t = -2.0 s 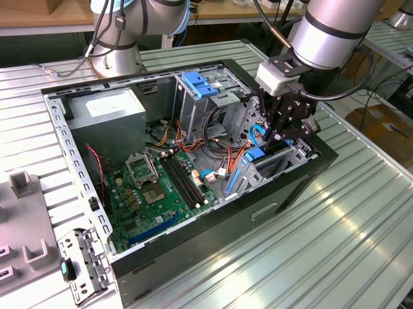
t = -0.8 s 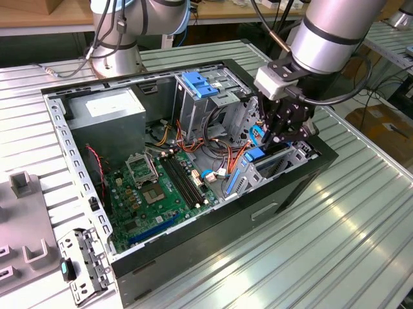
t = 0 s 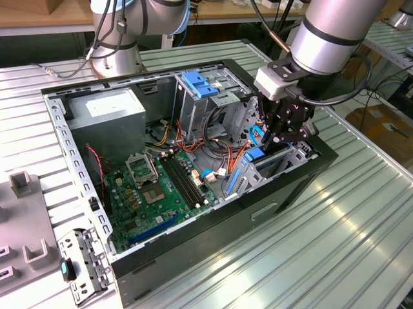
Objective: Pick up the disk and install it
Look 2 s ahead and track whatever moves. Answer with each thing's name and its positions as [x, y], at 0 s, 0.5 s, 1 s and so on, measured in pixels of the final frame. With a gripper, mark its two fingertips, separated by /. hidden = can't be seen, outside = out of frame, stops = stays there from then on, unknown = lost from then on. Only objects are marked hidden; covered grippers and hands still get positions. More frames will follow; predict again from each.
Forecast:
gripper: [269, 141]/[271, 143] [269, 141]/[271, 144] [268, 135]/[275, 143] [273, 128]/[280, 135] [273, 128]/[280, 134]

